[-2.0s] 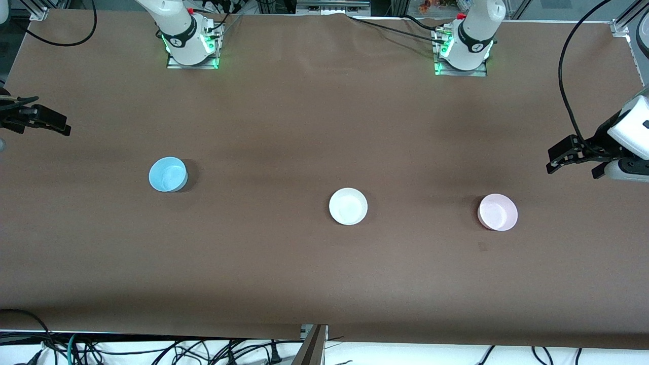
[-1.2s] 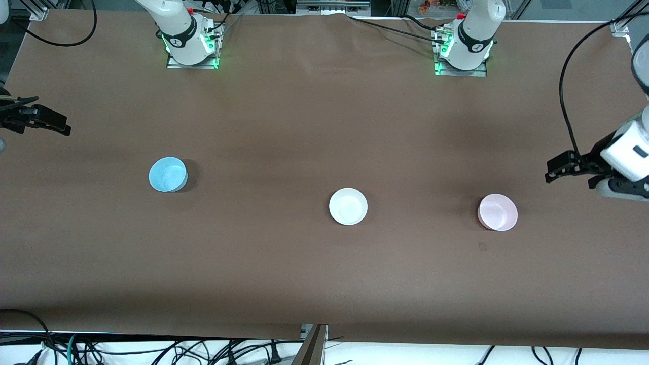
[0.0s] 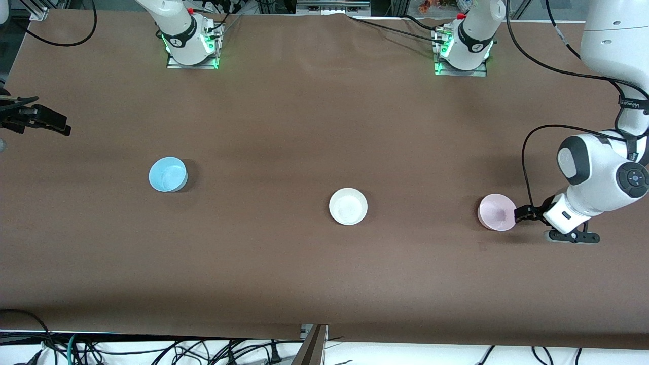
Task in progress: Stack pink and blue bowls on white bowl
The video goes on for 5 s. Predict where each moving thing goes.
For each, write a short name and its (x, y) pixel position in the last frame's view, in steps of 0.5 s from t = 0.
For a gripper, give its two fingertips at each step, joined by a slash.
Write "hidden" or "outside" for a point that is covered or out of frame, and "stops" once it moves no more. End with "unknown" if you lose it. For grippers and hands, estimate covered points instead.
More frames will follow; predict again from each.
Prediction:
pink bowl: (497, 212) (497, 212) (497, 212) (498, 212) (496, 214) (484, 219) (450, 224) (399, 214) (360, 204) (353, 205) (349, 206)
robot's left gripper: (516, 220)/(545, 222) (507, 214)/(535, 216) (507, 212)/(529, 213) (514, 213)/(521, 213) (517, 214)/(518, 214) (510, 222)/(511, 222) (468, 221)/(469, 221) (414, 209)/(414, 208) (371, 198)/(371, 197) (367, 201)/(368, 200) (363, 197)/(363, 197)
robot's right gripper: (25, 130)/(67, 132) (25, 130)/(67, 132) (25, 130)/(67, 132) (25, 131)/(67, 133) (38, 141)/(78, 143) (53, 151)/(91, 153) (72, 172)/(107, 174) (101, 193)/(131, 194) (124, 188)/(151, 189) (135, 180)/(160, 182) (140, 177)/(163, 178)

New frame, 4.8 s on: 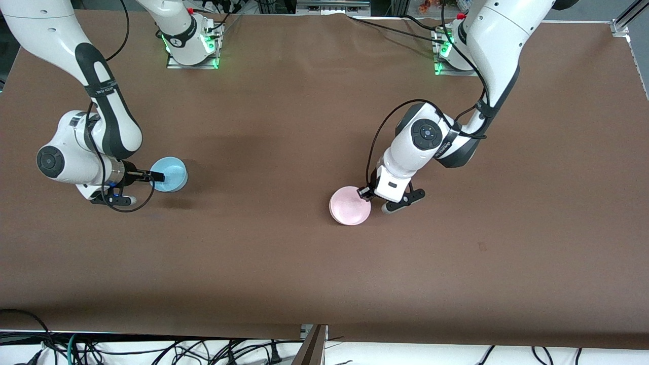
blue bowl: (168, 174) (168, 174) (169, 176) (173, 179) (181, 184) (220, 190) (283, 198) (335, 201) (345, 203) stops
robot's left gripper: (365, 199)/(366, 199) (362, 197)/(363, 197) (363, 198)/(364, 197) (363, 199)/(364, 199) (361, 201)/(365, 199) (362, 208)/(368, 205) (388, 209)/(396, 204) (439, 208)/(448, 204) (497, 189)/(516, 187) (509, 181)/(531, 181) (511, 174)/(535, 175)
robot's right gripper: (137, 177)/(161, 179) (142, 177)/(162, 177) (155, 176)/(157, 176) (158, 178)/(159, 178) (163, 185)/(164, 185) (204, 190)/(204, 190) (269, 191)/(269, 192) (320, 199)/(320, 199) (338, 194)/(338, 194) (332, 201)/(333, 201) (332, 202)/(333, 202)

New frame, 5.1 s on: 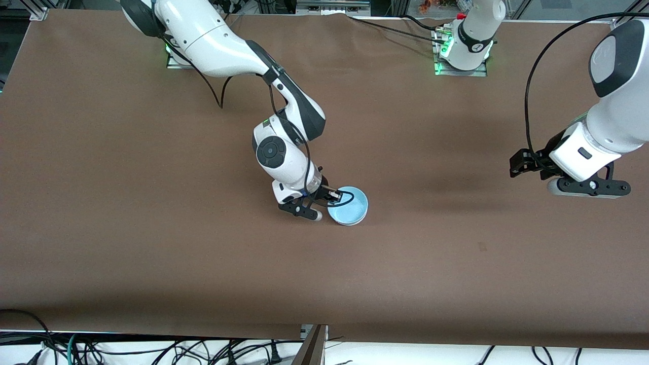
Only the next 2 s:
robot's left gripper: (512, 174)/(539, 175) (510, 174)/(539, 176) (507, 174)/(545, 177) (513, 178)/(552, 180) (521, 183)/(561, 185)
robot's right gripper: (332, 202)/(333, 202) (330, 201)/(335, 203) (303, 198)/(328, 205) (207, 205)/(240, 203) (118, 180)/(154, 175)

